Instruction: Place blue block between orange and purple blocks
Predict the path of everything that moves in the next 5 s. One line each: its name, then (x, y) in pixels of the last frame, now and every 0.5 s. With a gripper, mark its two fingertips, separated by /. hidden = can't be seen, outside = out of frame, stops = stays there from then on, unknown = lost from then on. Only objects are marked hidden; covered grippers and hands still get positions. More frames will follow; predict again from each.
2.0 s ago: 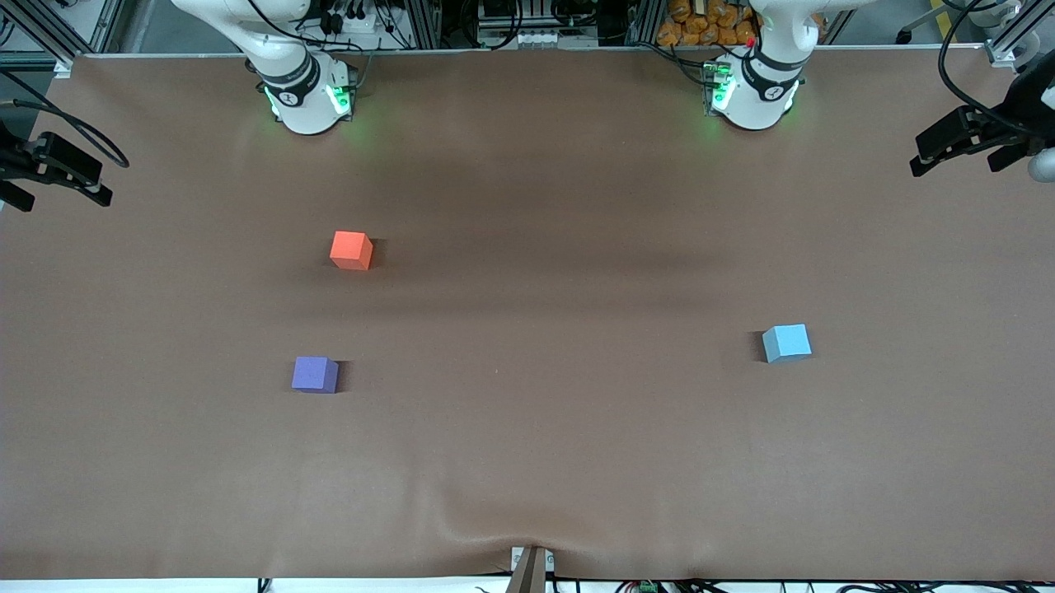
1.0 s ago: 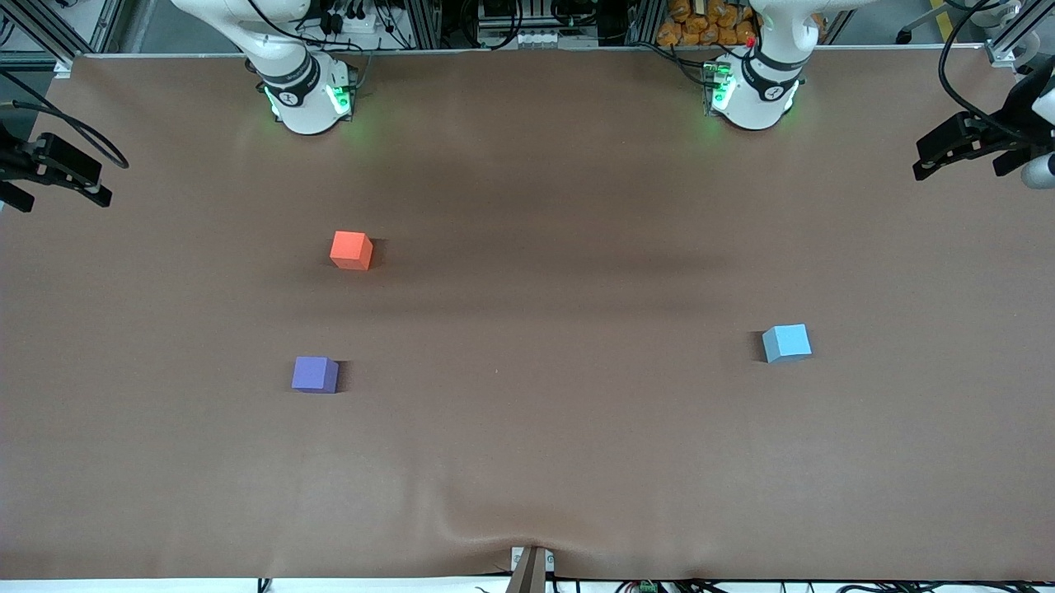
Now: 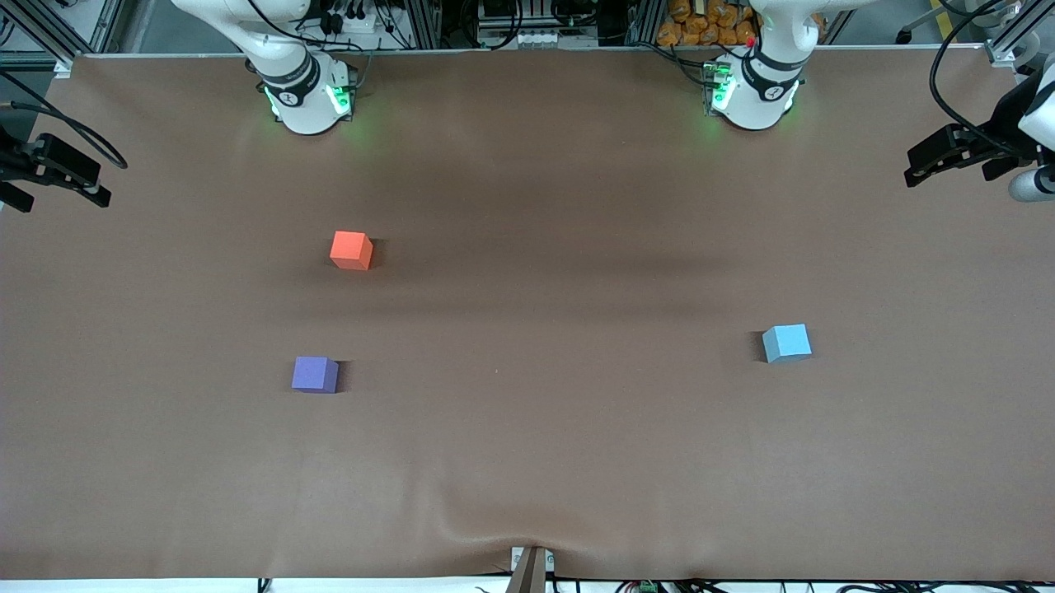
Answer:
light blue block: (786, 343) (786, 343) (786, 343) (786, 343) (786, 343) (786, 343) (786, 343) (779, 342) (756, 341) (650, 325) (563, 311)
robot's left gripper: (911, 181)/(981, 174) (910, 179)/(982, 172) (910, 180)/(981, 173) (868, 248)/(928, 242) (817, 308)/(866, 302) (785, 352)/(826, 346) (780, 352)/(822, 346) (773, 349)/(813, 343) (756, 346)/(781, 344) (650, 327)/(675, 329) (500, 296)/(524, 293)

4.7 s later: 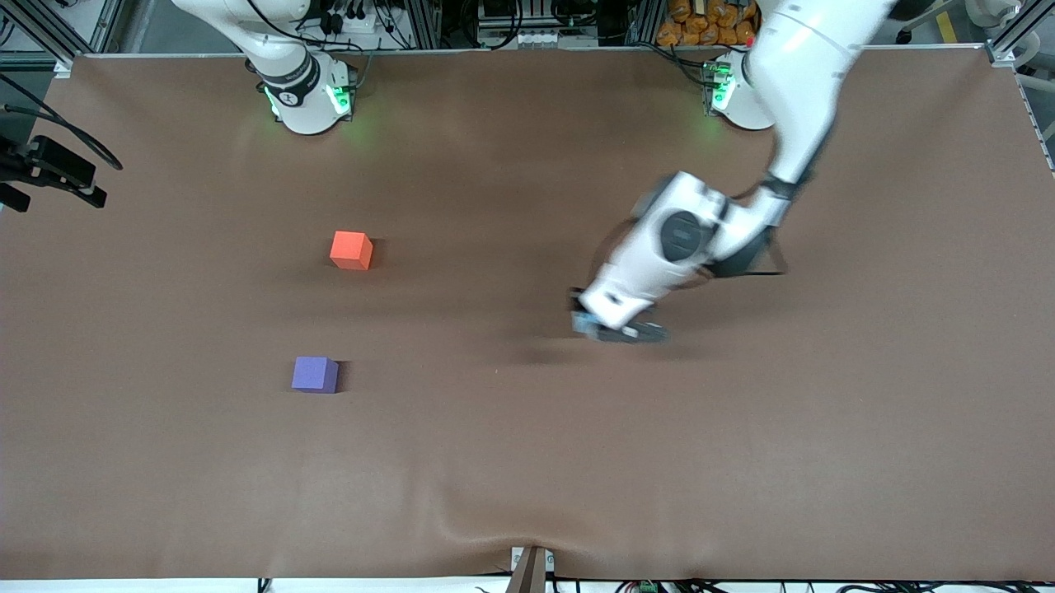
light blue block: (592, 316) (545, 307) (498, 298) (471, 293) (471, 293) (471, 293) (471, 293) (463, 293) (445, 292) (427, 292) (329, 292)
robot's left gripper: (579, 311)/(604, 312) (476, 296)/(500, 293) (456, 292)/(486, 291) (471, 289)/(519, 282) (668, 287)/(728, 269) (816, 255)/(889, 245) (898, 205)/(967, 195) (909, 199)/(977, 187) (901, 206)/(968, 195) (899, 209)/(966, 198) (894, 210)/(960, 199)
robot's right gripper: (30, 206)/(102, 202) (37, 211)/(108, 207) (58, 227)/(124, 222) (114, 245)/(177, 235) (280, 280)/(332, 267) (401, 291)/(447, 280) (436, 296)/(477, 285) (446, 294)/(487, 283) (461, 294)/(499, 284) (415, 289)/(441, 284) (294, 287)/(320, 287)

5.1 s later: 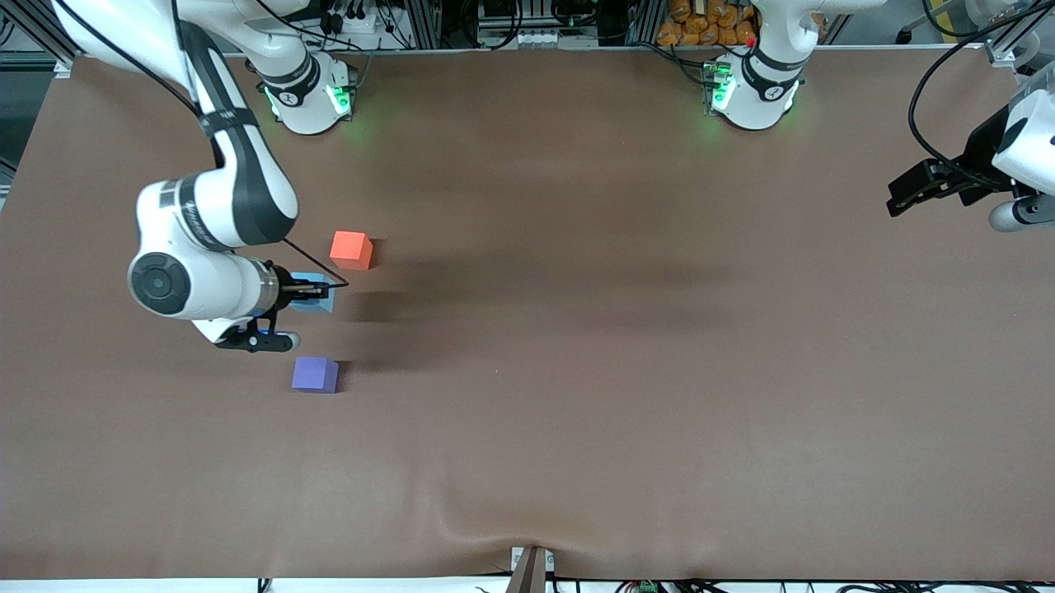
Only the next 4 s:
light blue block: (313, 292) (327, 301) (333, 305) stops
robot's left gripper: (894, 210)/(960, 199) (892, 212)/(957, 201) (891, 213)/(956, 202) (891, 213)/(956, 203) (889, 214)/(954, 203) (892, 212)/(957, 201) (900, 199)/(967, 188) (888, 185)/(955, 177) (884, 177)/(954, 176)
robot's right gripper: (296, 289)/(321, 290) (312, 297)/(336, 299) (323, 303)/(345, 304) (317, 302)/(347, 303) (237, 298)/(288, 302) (87, 258)/(149, 265) (56, 201)/(126, 208) (42, 201)/(118, 202) (39, 191)/(111, 191)

